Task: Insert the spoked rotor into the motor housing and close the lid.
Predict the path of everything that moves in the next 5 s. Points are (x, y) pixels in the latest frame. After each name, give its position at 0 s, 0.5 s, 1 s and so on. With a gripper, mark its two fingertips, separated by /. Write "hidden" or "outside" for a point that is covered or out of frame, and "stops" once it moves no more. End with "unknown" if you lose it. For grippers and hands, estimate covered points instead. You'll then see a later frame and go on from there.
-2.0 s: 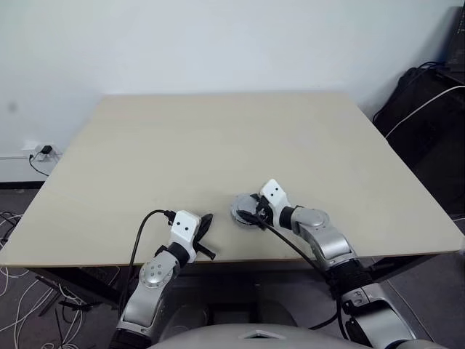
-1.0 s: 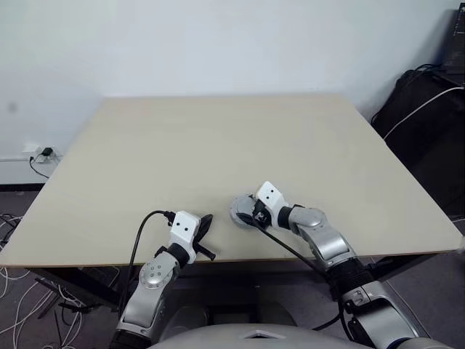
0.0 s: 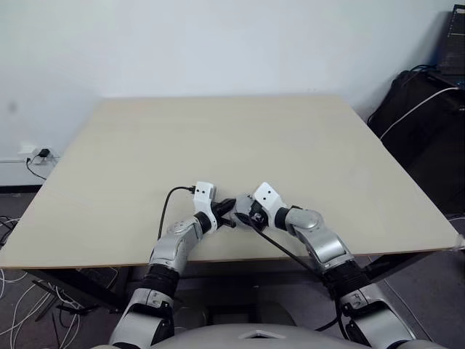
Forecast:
gray round motor housing: (245, 212) (249, 213) (252, 214) (252, 214) (252, 214) (251, 214) (248, 212) (247, 214) (247, 215) (251, 205) (243, 199)
gray round lid: (245, 207) (249, 207) (252, 208) (252, 208) (252, 209) (251, 209) (246, 207) (246, 208) (246, 209) (250, 200) (242, 193)
left gripper: (235, 198)/(236, 200) (237, 201)/(239, 202) (239, 202)/(240, 204) (239, 202)/(240, 204) (239, 201)/(240, 203) (238, 201)/(240, 203) (235, 201)/(236, 203) (224, 195)/(226, 196) (214, 189)/(216, 190) (208, 217)/(209, 220) (207, 213)/(206, 225)
right gripper: (235, 213)/(250, 196) (242, 217)/(259, 199) (252, 222)/(270, 204) (256, 215)/(263, 212) (251, 212)/(252, 215) (248, 211)/(254, 220) (251, 214)/(255, 221) (251, 216)/(255, 224) (251, 219)/(255, 226) (256, 209)/(259, 219) (250, 204)/(252, 214)

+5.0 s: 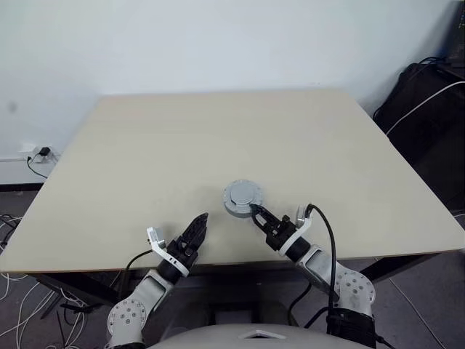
gray round motor housing: (243, 199) (225, 214) (220, 221) (220, 220) (209, 198) (202, 182) (205, 181) (202, 184) (198, 186) (202, 185) (202, 185)
gray round lid: (242, 193) (223, 208) (219, 216) (219, 215) (208, 194) (202, 178) (204, 176) (201, 179) (198, 181) (201, 180) (201, 180)
left gripper: (207, 213)/(206, 225) (218, 213)/(215, 229) (219, 214)/(215, 230) (219, 214)/(215, 230) (208, 193)/(206, 207) (202, 175)/(202, 187) (199, 178)/(206, 187) (182, 194)/(202, 199) (165, 211)/(197, 211) (159, 204)/(188, 205) (156, 198)/(185, 199)
right gripper: (250, 204)/(252, 214) (232, 218)/(237, 230) (230, 225)/(235, 237) (228, 225)/(235, 236) (229, 222)/(248, 217) (236, 224)/(259, 209) (237, 223)/(261, 209) (240, 221)/(265, 209) (243, 219)/(269, 209) (269, 208)/(298, 207) (274, 211)/(304, 211)

